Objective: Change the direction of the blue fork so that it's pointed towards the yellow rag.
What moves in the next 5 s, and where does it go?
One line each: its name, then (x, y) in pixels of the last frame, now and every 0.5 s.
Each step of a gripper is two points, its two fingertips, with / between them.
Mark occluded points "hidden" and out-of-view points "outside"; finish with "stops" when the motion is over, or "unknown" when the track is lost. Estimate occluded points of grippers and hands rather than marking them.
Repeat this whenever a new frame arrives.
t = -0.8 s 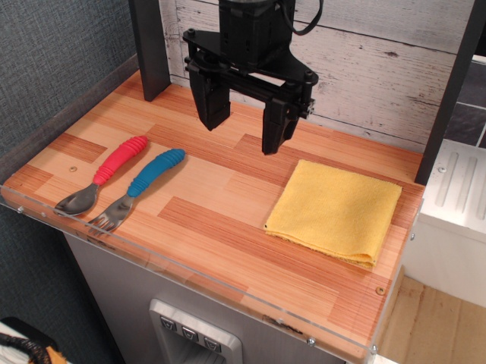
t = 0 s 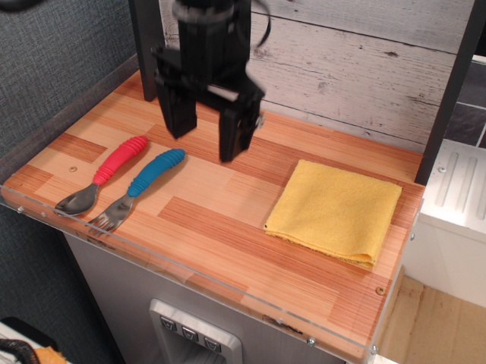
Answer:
blue-handled fork: (137, 191) (137, 191) (137, 191) (137, 191) (138, 191) (143, 192) (153, 180) (177, 155) (197, 132) (201, 129) (205, 131)
black robot gripper: (181, 134)/(230, 158) (155, 145)/(194, 169) (138, 152)/(169, 177) (142, 166)/(167, 184) (146, 175)/(166, 188) (150, 176)/(166, 186) (147, 166)/(170, 169) (157, 147)/(182, 140) (171, 133)/(191, 117) (177, 133)/(193, 116) (178, 139)/(199, 118)

